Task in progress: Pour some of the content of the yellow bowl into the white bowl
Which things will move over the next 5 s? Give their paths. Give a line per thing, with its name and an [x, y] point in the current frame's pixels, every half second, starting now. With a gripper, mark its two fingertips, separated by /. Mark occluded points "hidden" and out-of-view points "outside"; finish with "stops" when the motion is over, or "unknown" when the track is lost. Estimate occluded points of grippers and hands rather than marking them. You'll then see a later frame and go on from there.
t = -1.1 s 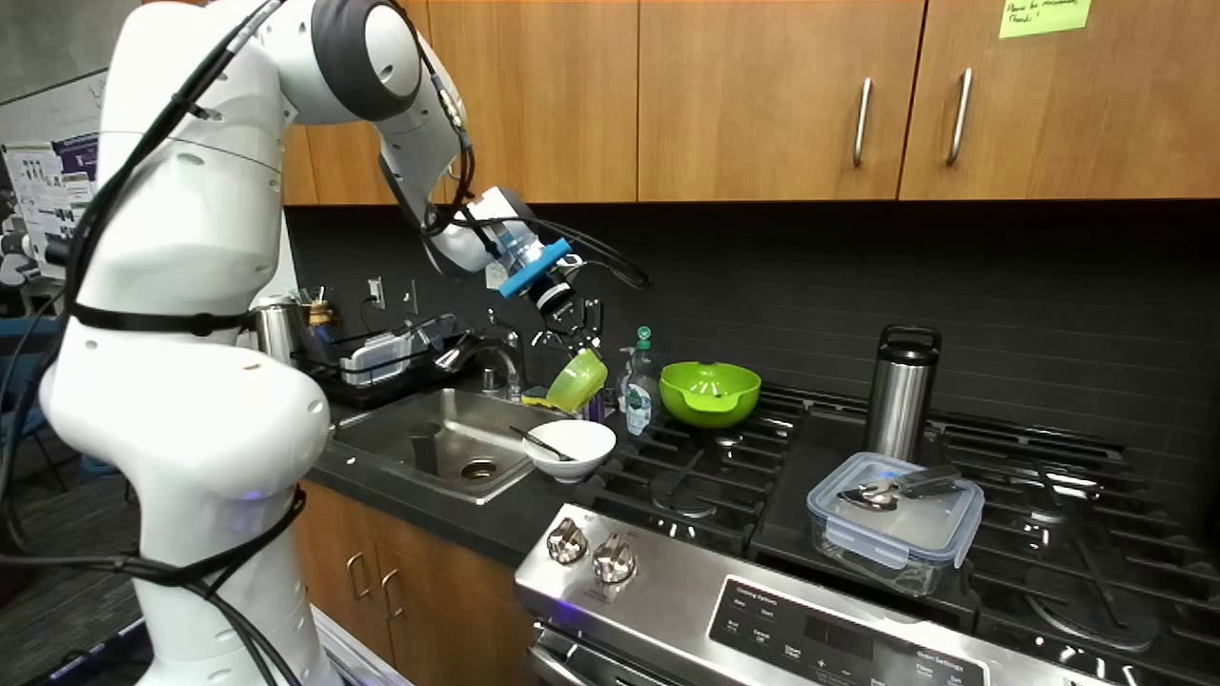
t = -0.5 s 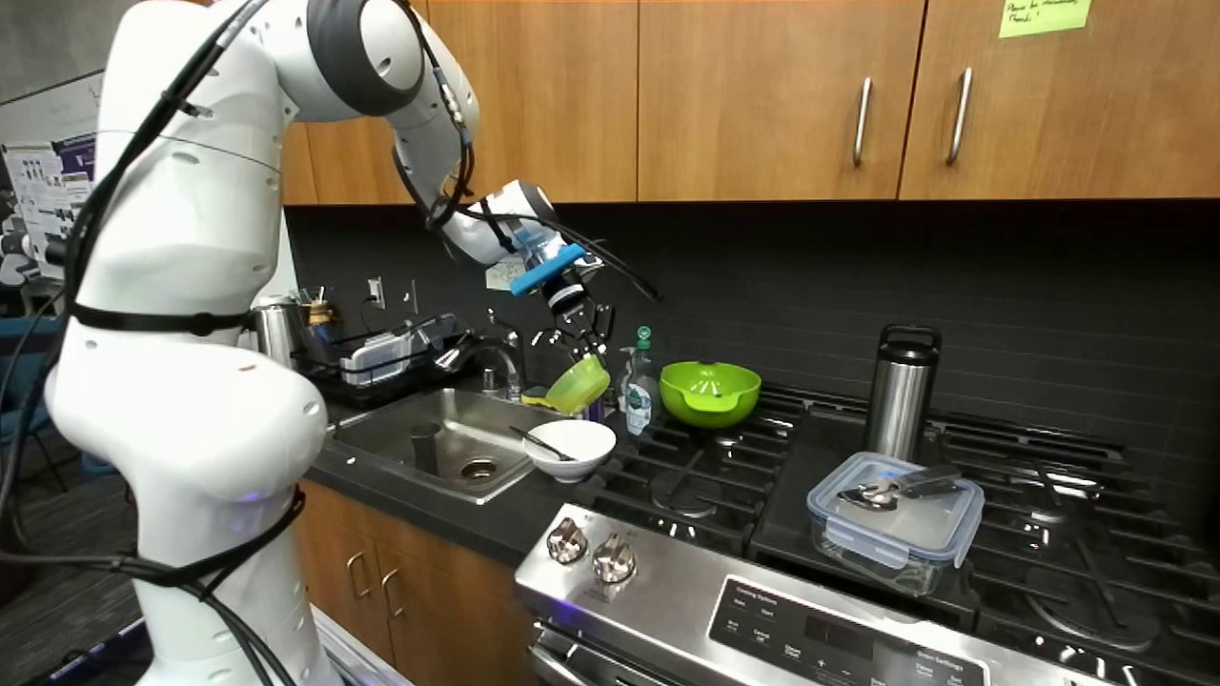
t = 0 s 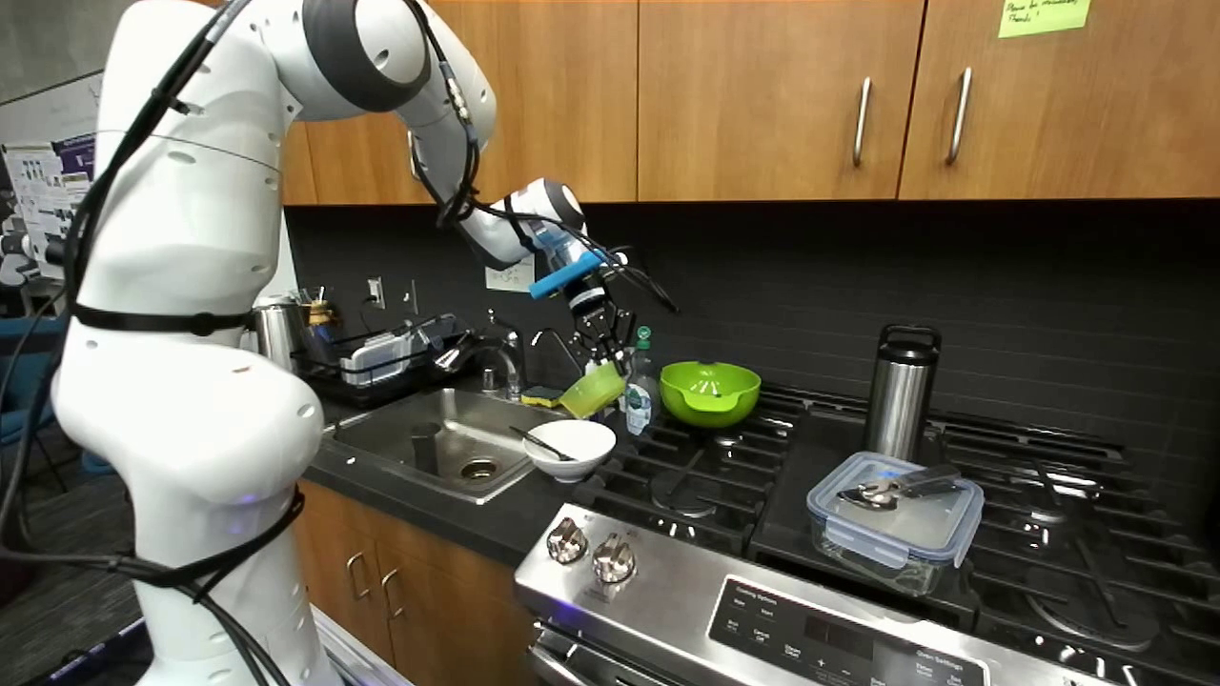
yellow-green bowl: [593, 391] [604, 397] [616, 403] [626, 409] [628, 417] [630, 424] [631, 432] [633, 440] [637, 448] stops
gripper: [622, 374]/[620, 375] [638, 380]/[636, 381] [645, 390]/[643, 391] [658, 403]/[656, 404] [660, 413]/[658, 413] [656, 422]/[654, 422] [662, 433]/[660, 432] [660, 441]/[659, 441] [667, 455]/[665, 454] stops

